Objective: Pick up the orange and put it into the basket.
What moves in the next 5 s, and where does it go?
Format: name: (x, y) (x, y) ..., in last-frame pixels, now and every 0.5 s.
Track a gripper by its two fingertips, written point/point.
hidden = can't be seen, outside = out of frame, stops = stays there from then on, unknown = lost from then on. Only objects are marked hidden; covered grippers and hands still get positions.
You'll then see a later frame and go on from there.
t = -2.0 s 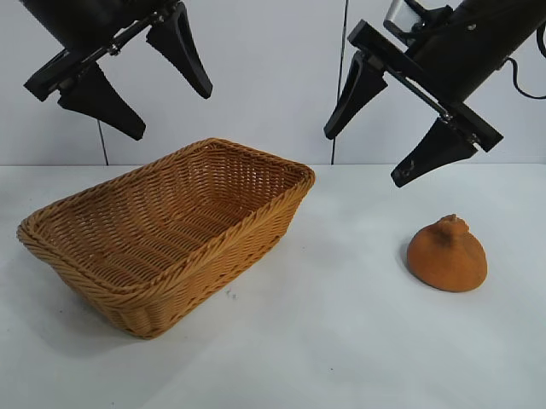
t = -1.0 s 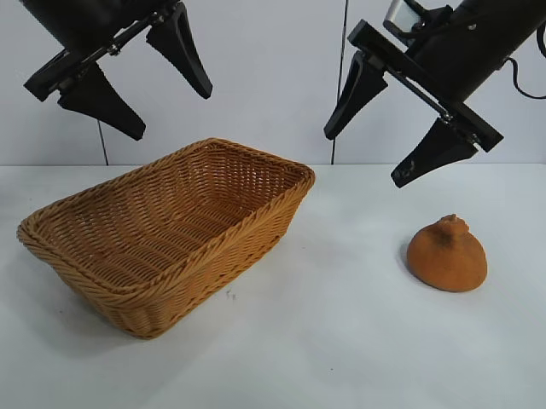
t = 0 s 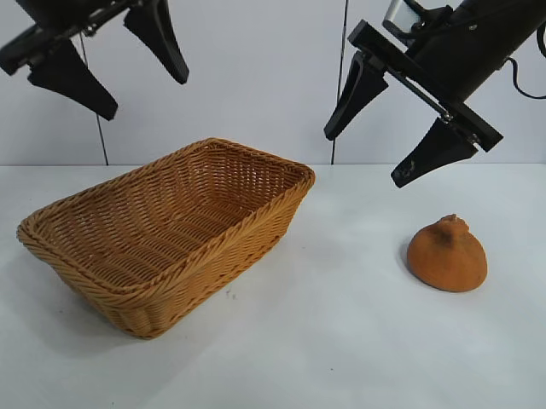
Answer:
brown wicker basket: (166, 234) (166, 234) (166, 234) (166, 234) (166, 234) (189, 233) (204, 211) (225, 223) (225, 240) (223, 245) (223, 245)
robot's left gripper: (133, 112)/(181, 90) (21, 144)/(85, 125) (7, 257)/(70, 220) (32, 244)/(85, 205) (45, 320)/(97, 285) (73, 309)/(81, 303) (78, 235)/(86, 232) (112, 225)/(119, 223) (113, 247)/(123, 244) (84, 232)/(131, 222) outside/(33, 136)

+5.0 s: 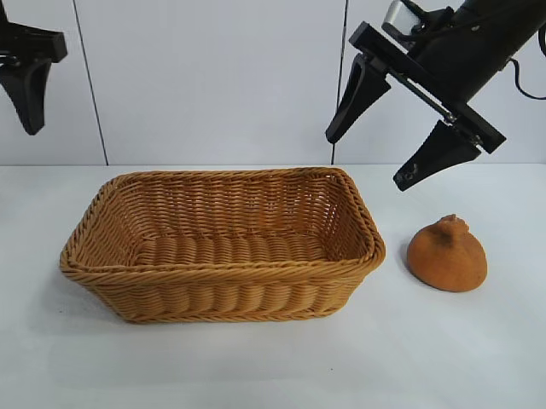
orange with knobbed top: (446, 255) (446, 255) (446, 255) (446, 255) (446, 255) (446, 255) (447, 255) (448, 253) (462, 192) (449, 102) (296, 99)
robot's left gripper: outside/(23, 132) outside outside outside stops
robot's right gripper: (342, 159)/(385, 188) (342, 159)/(385, 188) (342, 160)/(385, 189) (342, 160)/(385, 189) (350, 155)/(393, 183) (419, 145)/(470, 157) (458, 199)/(509, 211) (443, 278)/(475, 287) (465, 210)/(468, 211) (452, 120)/(456, 122) (289, 106)/(293, 107)

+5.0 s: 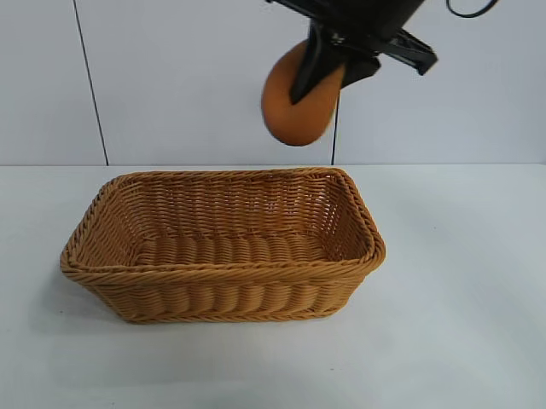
orange with knobbed top: (301, 94) (233, 159) (233, 225) (243, 241) stops
robot's right gripper: (302, 108)/(305, 109) (231, 170)/(234, 171) (223, 241)/(239, 243) (220, 197)/(269, 198) (294, 127)/(342, 124) (445, 115)/(494, 114) (469, 117)/(520, 118) outside outside stops

